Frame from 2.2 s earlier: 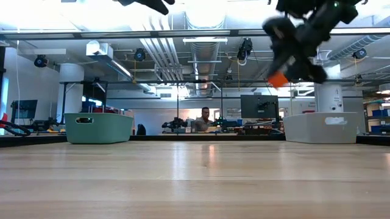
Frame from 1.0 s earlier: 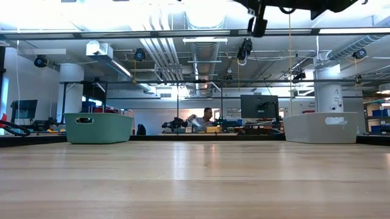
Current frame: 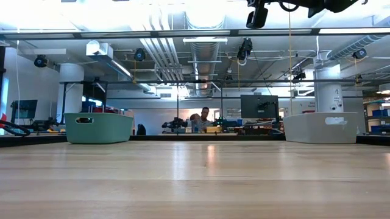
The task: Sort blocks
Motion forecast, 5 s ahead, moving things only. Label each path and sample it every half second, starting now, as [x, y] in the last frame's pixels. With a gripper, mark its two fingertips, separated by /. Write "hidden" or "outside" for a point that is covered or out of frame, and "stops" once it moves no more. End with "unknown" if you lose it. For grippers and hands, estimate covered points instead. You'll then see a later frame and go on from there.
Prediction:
orange block: hidden hidden hidden hidden hidden hidden hidden hidden hidden [168, 25] [130, 61]
left gripper: outside outside outside outside outside outside outside outside outside [175, 29]/[163, 25] [136, 66]/[125, 61]

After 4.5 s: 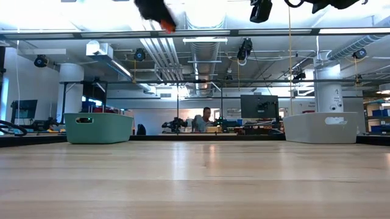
orange block: [168, 25] [130, 61] [92, 97] [87, 105] [82, 112] [82, 114] [82, 114] hidden hidden hidden hidden
left gripper: [175, 29]/[163, 25] [136, 66]/[125, 61] [96, 103]/[87, 98] [92, 110]/[83, 104] [88, 117]/[78, 112] [90, 118]/[78, 114] [91, 118]/[78, 114] [94, 118]/[77, 113] [100, 98]/[83, 92] [105, 68]/[94, 61] outside

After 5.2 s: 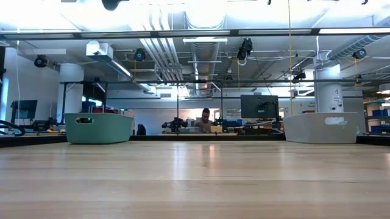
right gripper: outside outside outside outside outside outside outside outside [319, 11]/[324, 8] [305, 48]/[308, 46] [302, 57]/[305, 56]

